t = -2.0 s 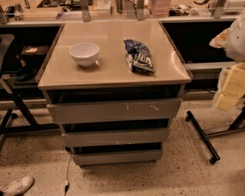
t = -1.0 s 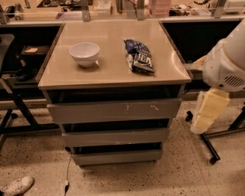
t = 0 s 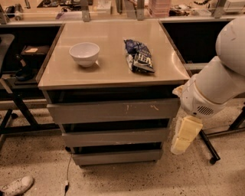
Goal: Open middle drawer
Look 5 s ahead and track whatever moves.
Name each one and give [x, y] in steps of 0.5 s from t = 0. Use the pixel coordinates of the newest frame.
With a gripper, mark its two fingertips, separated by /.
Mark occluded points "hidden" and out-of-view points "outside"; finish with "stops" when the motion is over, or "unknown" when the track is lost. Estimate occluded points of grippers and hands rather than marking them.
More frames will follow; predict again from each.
robot gripper: [173, 91]/[176, 152] [154, 109]/[153, 163] [147, 114]/[145, 166] [143, 120]/[141, 170] [137, 131]/[133, 175] [137, 131]/[132, 175] [133, 131]/[127, 171] [131, 131]/[124, 167] [132, 131]/[124, 165] [134, 130]/[126, 162] [136, 129]/[129, 160]

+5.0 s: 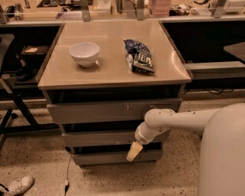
gray wooden drawer: [114, 114] [114, 114] [114, 114] [114, 115] [114, 116] [115, 119] [115, 123] [115, 130] [116, 134] [116, 135] [116, 137]
robot gripper: [136, 129]/[129, 160] [136, 128]/[129, 157] [135, 128]/[128, 157] [134, 130]/[127, 158] [133, 132]/[126, 161] [134, 136]/[128, 166] [136, 140]/[129, 171] [138, 144]/[130, 176] [141, 151]/[134, 185] [139, 153]/[132, 187] [137, 154]/[131, 188]

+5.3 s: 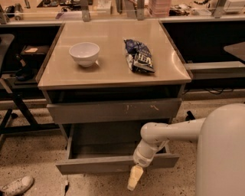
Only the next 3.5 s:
gray wooden drawer: [116, 137] [116, 142] [116, 147] [116, 151] [116, 155] [117, 167] [118, 170] [118, 170]
robot gripper: [136, 155]/[130, 189] [139, 159]/[133, 192] [142, 163]/[136, 194] [147, 168]/[141, 194] [152, 174]/[146, 194] [157, 184]/[152, 194] [159, 185]/[156, 194] [160, 184]/[157, 194]

